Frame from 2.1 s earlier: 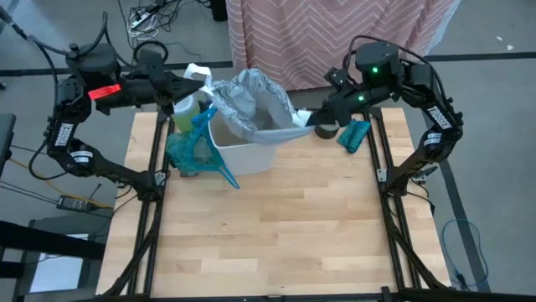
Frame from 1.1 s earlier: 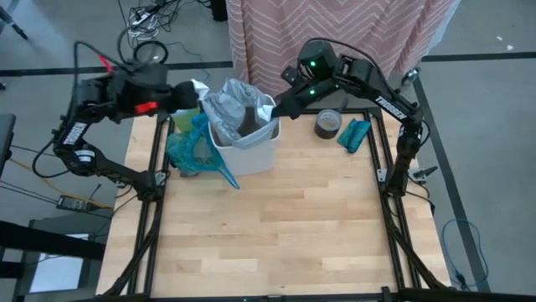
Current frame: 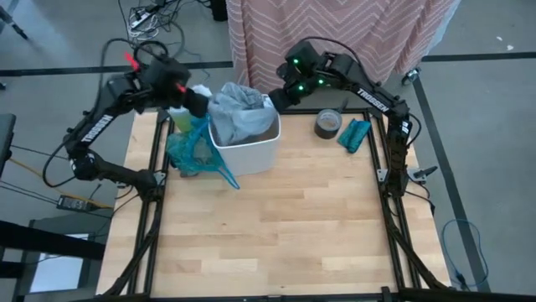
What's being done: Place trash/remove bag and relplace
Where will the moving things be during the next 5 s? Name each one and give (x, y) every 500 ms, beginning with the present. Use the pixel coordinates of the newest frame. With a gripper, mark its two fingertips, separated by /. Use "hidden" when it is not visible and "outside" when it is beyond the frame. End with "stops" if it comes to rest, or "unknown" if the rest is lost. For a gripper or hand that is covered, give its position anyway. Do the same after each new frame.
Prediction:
gray trash bag: (241, 113) (248, 117) (253, 117) (249, 112) (252, 112) (242, 113) (236, 116) (240, 118) (243, 120) stops
robot's left gripper: (197, 94)/(197, 94) (232, 120)/(232, 120) (236, 111)/(236, 111) (226, 85)/(226, 85) (225, 96)/(226, 96) (203, 103)/(203, 103) (189, 99)/(189, 99) (189, 105)/(189, 105) (199, 124)/(199, 125) (194, 132)/(194, 132) (196, 145)/(196, 145)
robot's right gripper: (271, 106)/(271, 106) (270, 112)/(270, 112) (270, 109)/(270, 109) (268, 106)/(268, 106) (292, 99)/(292, 99) (275, 96)/(275, 96) (273, 114)/(273, 114) (285, 118)/(285, 118) (283, 129)/(283, 129) (291, 133)/(291, 133) (291, 140)/(291, 140)

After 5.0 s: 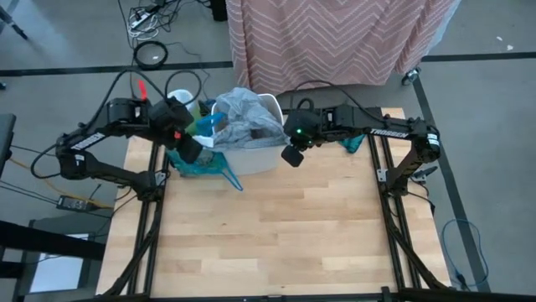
robot's left gripper: (196, 145)/(196, 145) (193, 134)/(193, 134) (191, 128)/(192, 128) (196, 125)/(197, 126) stops
robot's right gripper: (291, 140)/(291, 140) (291, 135)/(292, 134) (296, 134)/(298, 132) (280, 102)/(282, 99) (264, 111)/(267, 105) (265, 118)/(268, 112) (266, 117)/(267, 116) (278, 100)/(278, 100) (296, 96)/(296, 96) (273, 103)/(278, 94) (271, 110)/(276, 101)

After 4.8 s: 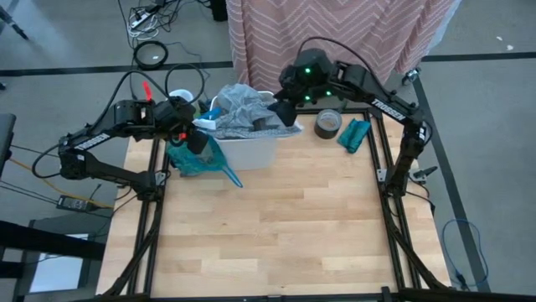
robot's left gripper: (197, 127)/(198, 127) (197, 127)/(198, 127) (196, 128)/(196, 128) (198, 132)/(198, 133) (218, 137)/(220, 141) (214, 133)/(218, 145) (203, 120)/(209, 132) (194, 107)/(203, 119) (212, 102)/(218, 115) (222, 100)/(228, 115) (227, 113)/(230, 127)
robot's right gripper: (268, 109)/(273, 98) (274, 109)/(276, 105) (286, 91)/(286, 91) (290, 88)/(290, 88) (288, 92)/(288, 92) (287, 94)/(287, 94) (286, 95)/(286, 95) (285, 95)/(285, 95) stops

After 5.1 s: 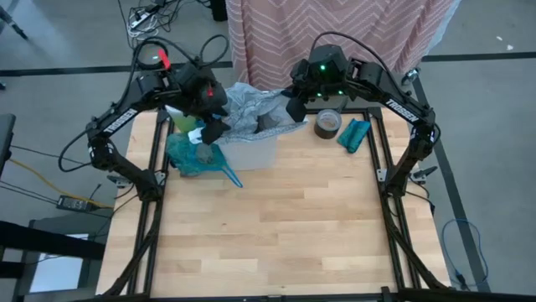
gray trash bag: (252, 115) (252, 115) (251, 115) (242, 114) (238, 113) (239, 113) (241, 112) (243, 111) (243, 110) stops
robot's left gripper: (227, 114)/(230, 128) (228, 124)/(229, 134) (225, 127)/(225, 128) (205, 121)/(205, 122) (189, 112)/(189, 112) (200, 103)/(200, 103) (203, 97)/(203, 98) (204, 94)/(204, 94) (208, 94)/(209, 94) (204, 84)/(204, 84) (205, 87)/(205, 87)
robot's right gripper: (282, 93)/(282, 93) (281, 92)/(281, 92) (280, 88)/(280, 88) (280, 88)/(280, 88) (288, 84)/(288, 84) (278, 89)/(280, 85) (275, 108)/(279, 97) (274, 106)/(276, 100) (271, 108)/(272, 107) (272, 87)/(272, 87) (277, 83)/(277, 83)

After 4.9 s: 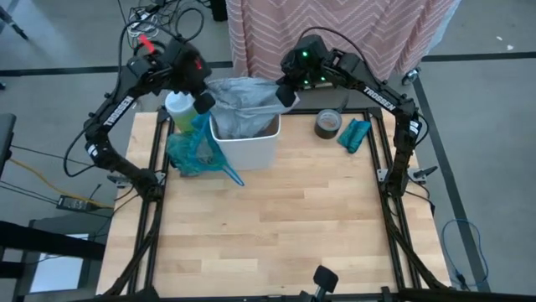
gray trash bag: (245, 106) (243, 107) (243, 112) (244, 109) (248, 108) (250, 109) (251, 110) (252, 112) stops
robot's left gripper: (208, 86)/(208, 86) (205, 87)/(205, 87) (209, 113)/(209, 114) (213, 99)/(213, 99) (214, 95)/(215, 95) (220, 101)/(220, 101) (220, 99)/(221, 100) (220, 97)/(220, 97) stops
robot's right gripper: (276, 83)/(276, 83) (279, 87)/(279, 87) (278, 94)/(278, 94) (280, 91)/(280, 91) (277, 79)/(277, 79) (253, 59)/(253, 59) (237, 83)/(237, 83) (242, 106)/(242, 106) (244, 99)/(244, 99) (236, 79)/(236, 79) (233, 98)/(233, 98)

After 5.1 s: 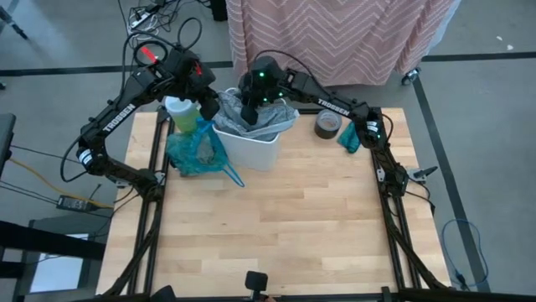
robot's right gripper: (234, 101)/(234, 101) (242, 114)/(242, 114) (230, 91)/(230, 91) (234, 102)/(234, 102) (237, 106)/(237, 106) (238, 93)/(240, 88) (234, 99)/(233, 89) (232, 104)/(231, 95) (234, 104)/(234, 104) (246, 78)/(246, 78) (265, 86)/(267, 80)

